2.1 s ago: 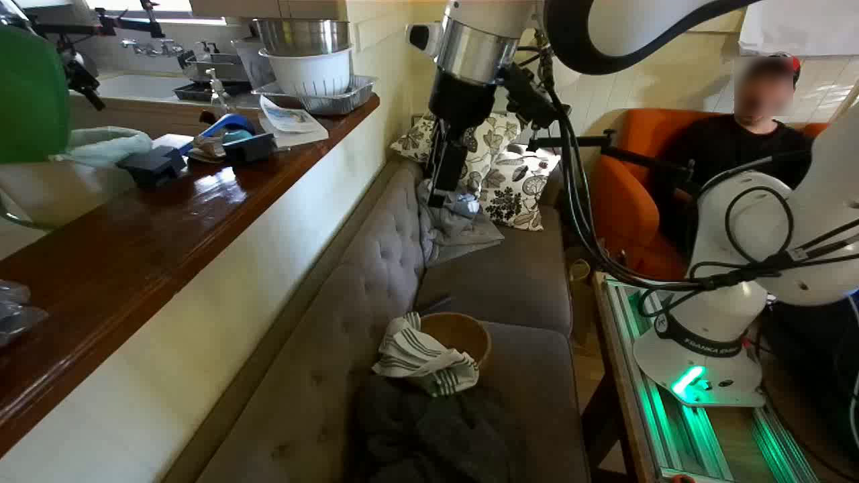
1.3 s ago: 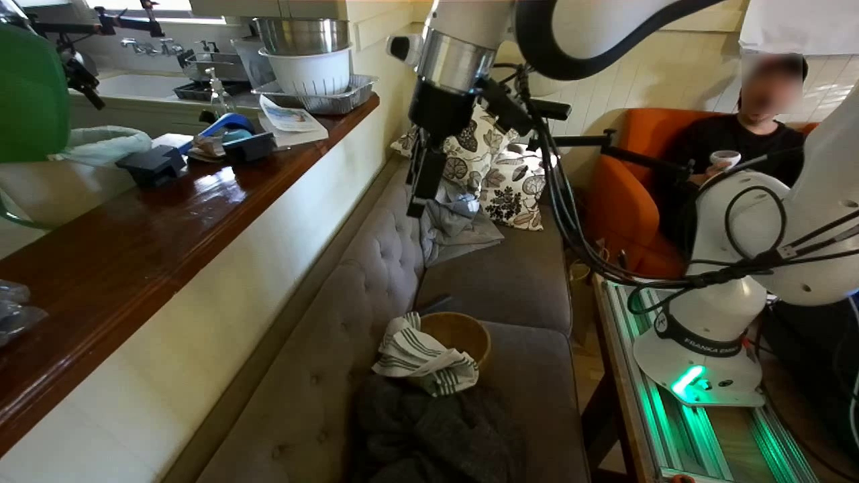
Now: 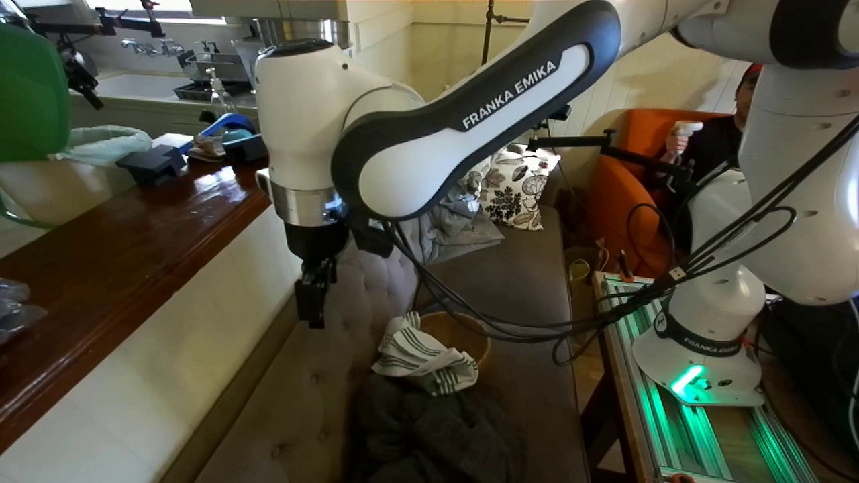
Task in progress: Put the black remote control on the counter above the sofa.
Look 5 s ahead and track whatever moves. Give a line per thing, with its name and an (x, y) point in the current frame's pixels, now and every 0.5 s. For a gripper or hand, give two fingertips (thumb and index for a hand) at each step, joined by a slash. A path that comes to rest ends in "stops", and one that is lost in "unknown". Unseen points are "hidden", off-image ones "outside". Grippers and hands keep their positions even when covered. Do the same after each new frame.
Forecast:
white VR controller: (685, 133) hidden hidden hidden hidden hidden (715, 148) (734, 152) (734, 152) (738, 150) (743, 148)
human hand: (679, 130)/(686, 138) outside outside outside outside outside (711, 145)/(717, 152) (730, 150)/(738, 157) (732, 150)/(738, 157) (732, 148)/(739, 155) (736, 145)/(743, 153)
gripper: (330, 282)/(318, 324) (292, 349)/(268, 400) (323, 426)/outside (304, 430)/outside (278, 461)/outside (244, 479)/outside (237, 477)/outside outside outside outside outside

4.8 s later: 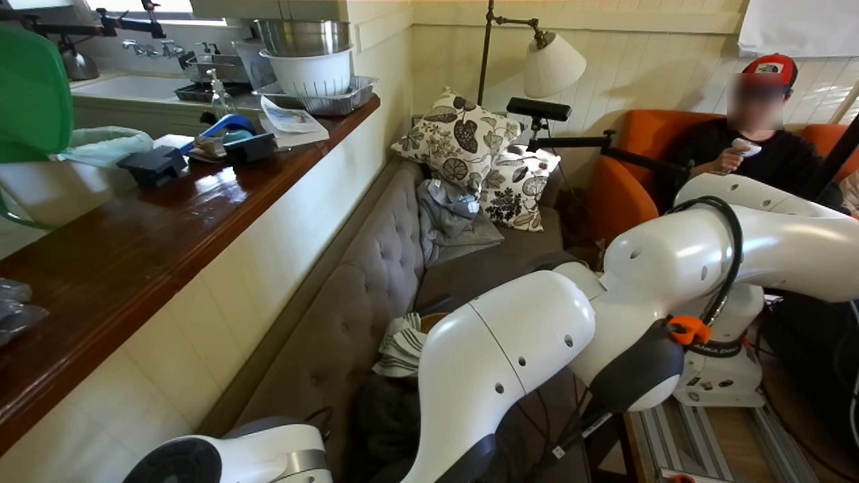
white VR controller: (744, 150) (741, 145) (738, 142) (731, 143) (733, 146) (736, 144) (737, 144) (738, 143) (740, 141) (737, 136) (681, 102)
human hand: (737, 148)/(745, 154) (736, 141)/(740, 151) (735, 136)/(734, 146) (727, 139)/(727, 149) (727, 142)/(730, 152) (731, 140)/(735, 150) (732, 140)/(735, 149) (733, 139)/(735, 148) (735, 136)/(735, 145) (733, 131)/(732, 140) (675, 97)/(678, 107)

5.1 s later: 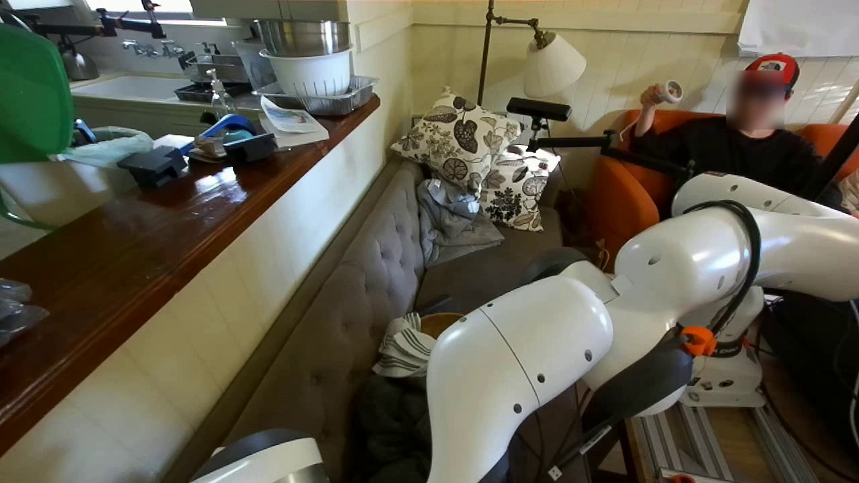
white VR controller: (666, 93) (699, 128) (731, 153) (684, 127) (694, 141) (736, 159) (720, 135) (717, 143) (713, 151) (692, 147) (651, 129)
human hand: (659, 89)/(663, 98) (693, 127)/(699, 138) (724, 153)/(733, 162) (679, 126)/(686, 135) (687, 141)/(693, 149) (728, 160)/(735, 167) (714, 136)/(722, 146) (710, 144)/(718, 154) (706, 152)/(714, 162) (685, 147)/(693, 157) (647, 129)/(653, 137)
gripper: outside outside outside outside outside outside (171, 474)/outside (171, 475)/outside outside (179, 481)/outside outside

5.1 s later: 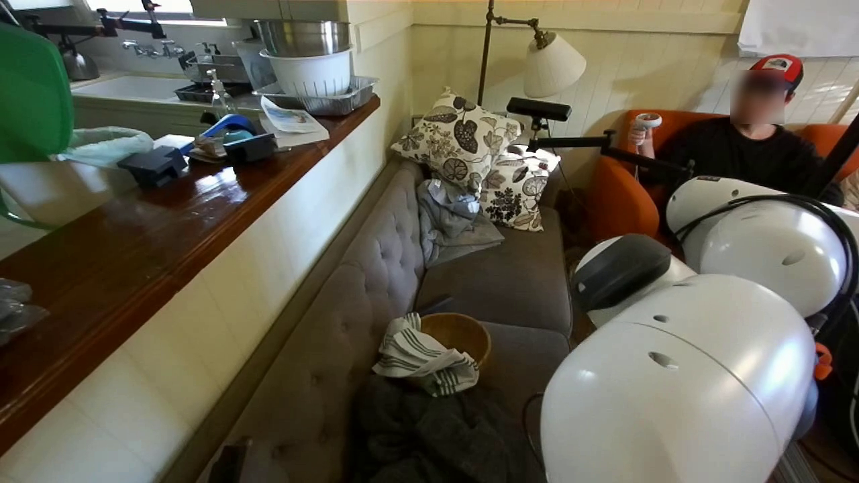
white VR controller: (646, 126) (739, 158) (715, 148) (683, 143) (666, 150) (671, 152) hidden (699, 169) (716, 175) (689, 168) (655, 150)
human hand: (642, 126)/(648, 134) (731, 160)/(739, 168) (708, 150)/(716, 158) (676, 144)/(684, 152) (660, 150)/(667, 159) (666, 153)/(672, 161) outside outside outside outside (650, 153)/(658, 160)
gripper: outside outside outside outside (305, 482)/(279, 472) (325, 474)/(302, 460) (324, 474)/(301, 460) (324, 474)/(301, 460) (324, 474)/(301, 460) (320, 449)/(298, 436) (279, 360)/(260, 351)

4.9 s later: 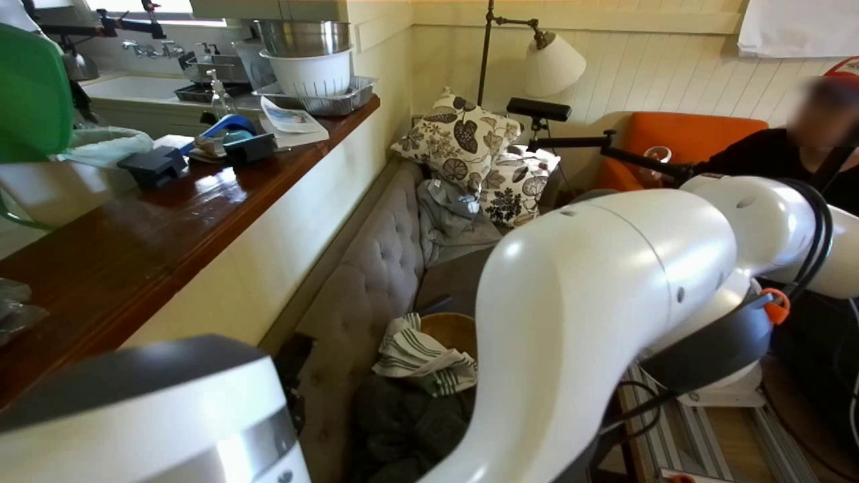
black remote control: hidden hidden hidden (196, 301) (189, 251) (169, 240) (143, 224) (117, 208) (105, 201) (113, 208) (122, 217)
white VR controller: (656, 160) (652, 126) hidden hidden hidden hidden hidden hidden hidden hidden hidden
human hand: (651, 162)/(659, 170) (648, 129)/(656, 134) outside outside outside outside outside outside outside outside outside
gripper: (293, 382)/(274, 372) (250, 304)/(230, 297) (240, 265)/(220, 256) (241, 286)/(222, 278) (217, 245)/(201, 235) (214, 257)/(201, 247) (164, 248)/(151, 236) (93, 226)/(77, 210) (98, 223)/(80, 208) (116, 212)/(97, 198) (139, 216)/(120, 204)

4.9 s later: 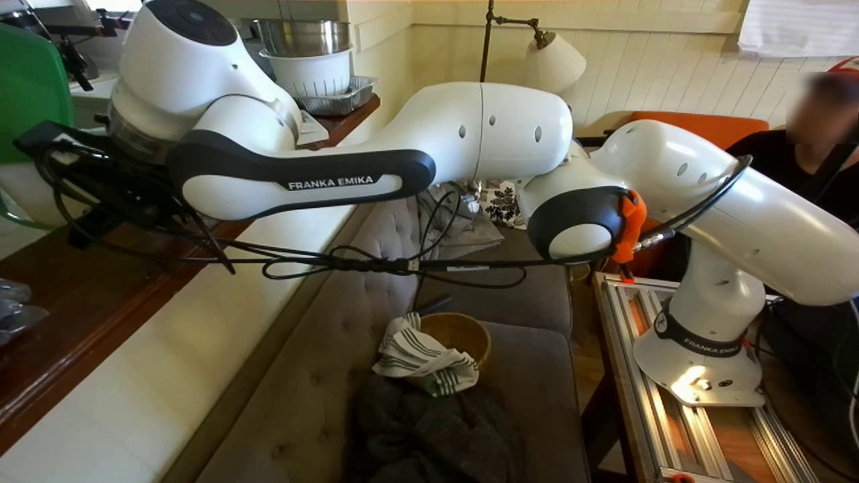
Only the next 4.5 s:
black remote control: (118, 213) (133, 227) (141, 233) stops
gripper: (134, 214)/(115, 202) (148, 223)/(130, 213) (160, 225)/(134, 210) (176, 223)/(122, 193) (172, 207)/(117, 170) (205, 113)/(163, 66) (236, 77)/(198, 34) (237, 84)/(195, 43) (277, 52)/(225, 22) (325, 51)/(275, 38)

